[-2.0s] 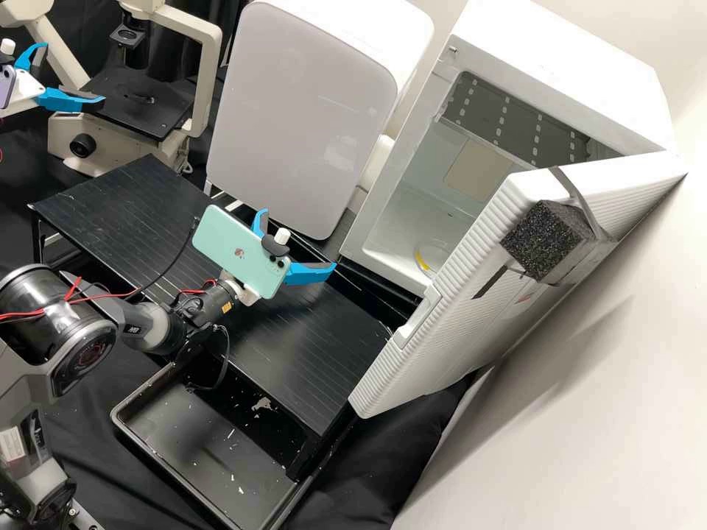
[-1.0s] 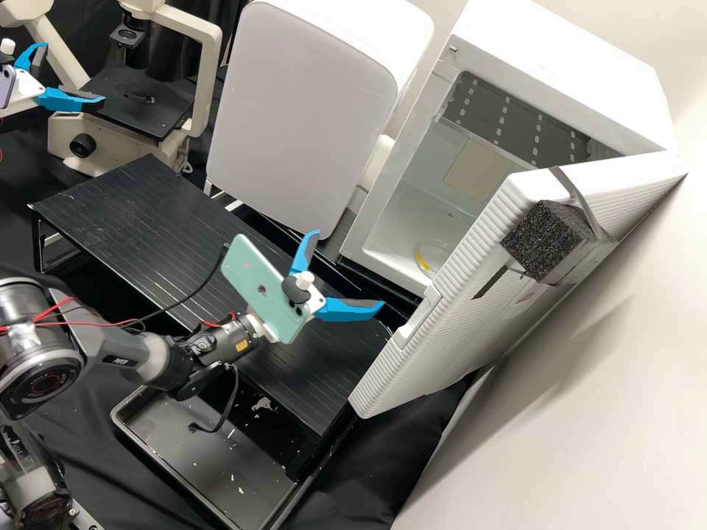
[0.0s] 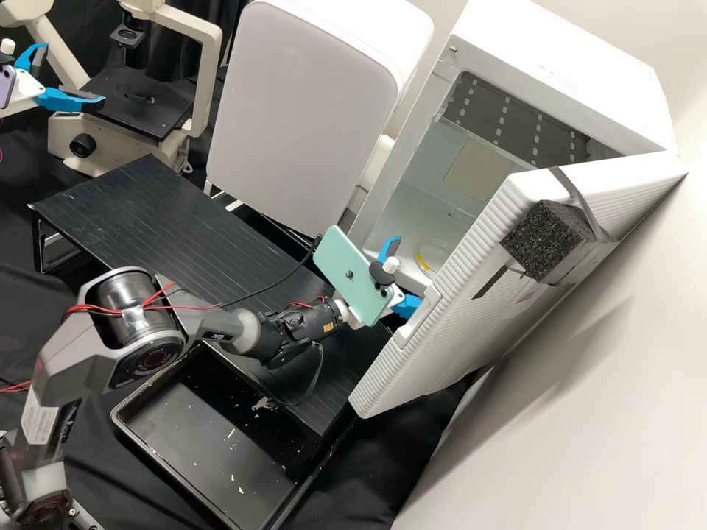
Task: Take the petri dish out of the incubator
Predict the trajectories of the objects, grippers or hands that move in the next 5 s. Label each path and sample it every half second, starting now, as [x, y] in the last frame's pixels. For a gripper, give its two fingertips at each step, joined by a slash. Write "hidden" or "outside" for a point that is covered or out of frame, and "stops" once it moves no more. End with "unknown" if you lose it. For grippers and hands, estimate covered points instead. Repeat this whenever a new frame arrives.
clear petri dish with yellow tape: [433, 259] [433, 259] [433, 259] [433, 259] [433, 259] [433, 259] [433, 259] [429, 254] [427, 246] [422, 239] [420, 235]
right gripper: [401, 236]/[447, 306] [403, 240]/[449, 309] [396, 220]/[448, 287] [392, 225]/[442, 290] [402, 225]/[449, 291] [408, 222]/[456, 286] [401, 218]/[454, 276] [392, 212]/[449, 263] [394, 211]/[448, 256] [401, 215]/[443, 250] [405, 217]/[439, 244]

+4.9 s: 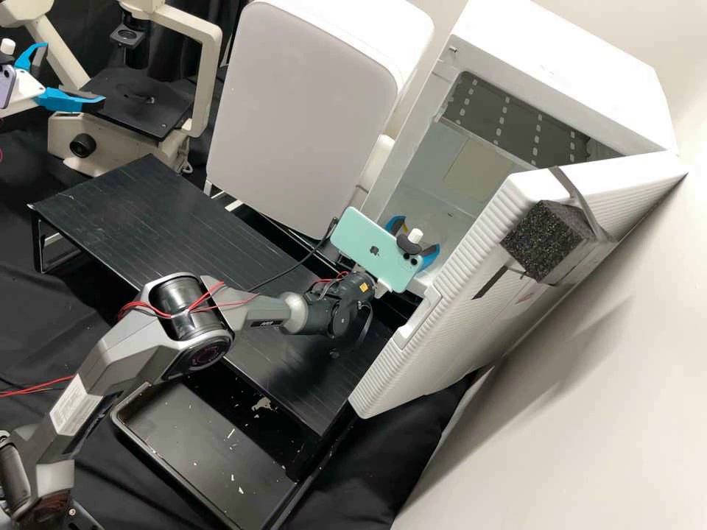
clear petri dish with yellow tape: [420, 235] [419, 233] [423, 229] [424, 229] [425, 229] [426, 229] [426, 229] [428, 224] stops
right gripper: [404, 216]/[440, 245] [409, 219]/[436, 242] [418, 233]/[435, 247] [423, 240]/[438, 252] [429, 248]/[441, 257] [434, 255]/[444, 262] [427, 239]/[443, 252] [423, 230]/[452, 249] [415, 226]/[458, 254] [411, 221]/[461, 254] [409, 215]/[463, 248]

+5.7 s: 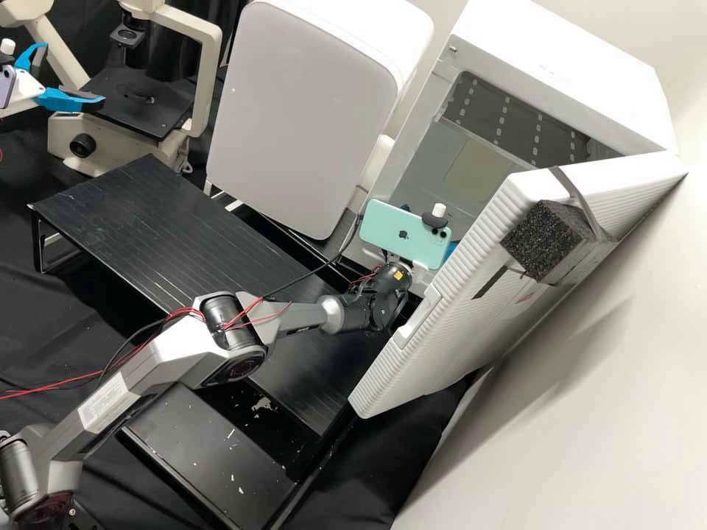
clear petri dish with yellow tape: [429, 223] hidden hidden hidden hidden hidden hidden hidden [438, 239] stops
right gripper: [407, 205]/[466, 240] [409, 206]/[467, 240] [412, 207]/[467, 240] [415, 208]/[467, 239] [419, 209]/[465, 237] [423, 209]/[463, 235] [427, 213]/[462, 237] [431, 222]/[461, 243] [427, 227]/[460, 250] [421, 224]/[461, 252] [428, 220]/[464, 246]

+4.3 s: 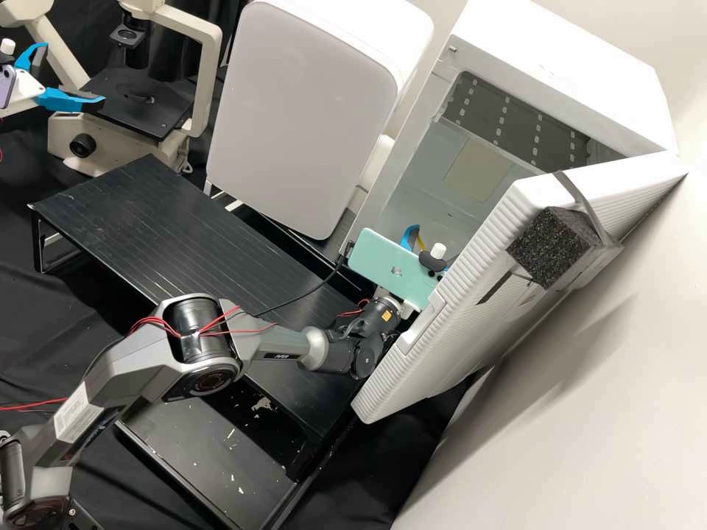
clear petri dish with yellow tape: [434, 237] [438, 236] [442, 234] [446, 232] [449, 235] [450, 236] [450, 236] [450, 237] [449, 239] stops
right gripper: [419, 225]/[460, 255] [426, 222]/[462, 248] [433, 218]/[465, 242] [440, 214]/[468, 235] [440, 221]/[468, 241] [437, 223]/[472, 246] [431, 221]/[476, 251] [427, 221]/[477, 255] [425, 222]/[476, 258] [424, 220]/[477, 256] [416, 213]/[474, 254]

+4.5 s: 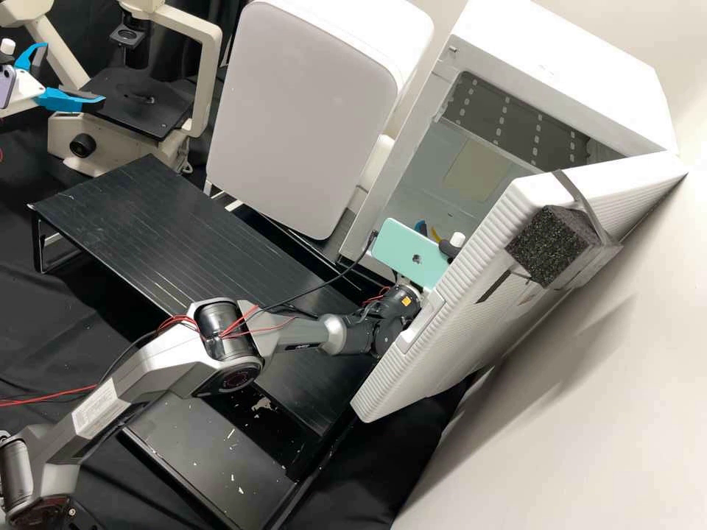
right gripper: [424, 220]/[477, 256] [416, 213]/[474, 254] [408, 206]/[470, 251] [401, 200]/[467, 249] [402, 201]/[469, 248] [417, 205]/[478, 245] [420, 206]/[480, 245] [421, 208]/[478, 243] [420, 209]/[475, 241] [416, 209]/[473, 241] [422, 211]/[472, 239]

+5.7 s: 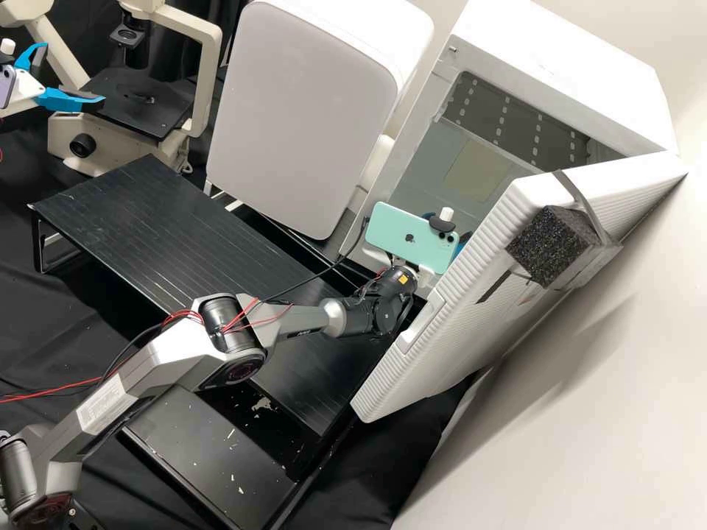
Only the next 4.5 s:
right gripper: [433, 212]/[470, 233] [436, 222]/[462, 237] [437, 223]/[459, 237] [424, 218]/[460, 239] [394, 206]/[445, 237] [379, 218]/[440, 262] [373, 221]/[443, 273] [371, 225]/[443, 283] [380, 231]/[447, 293] [386, 235]/[450, 299]

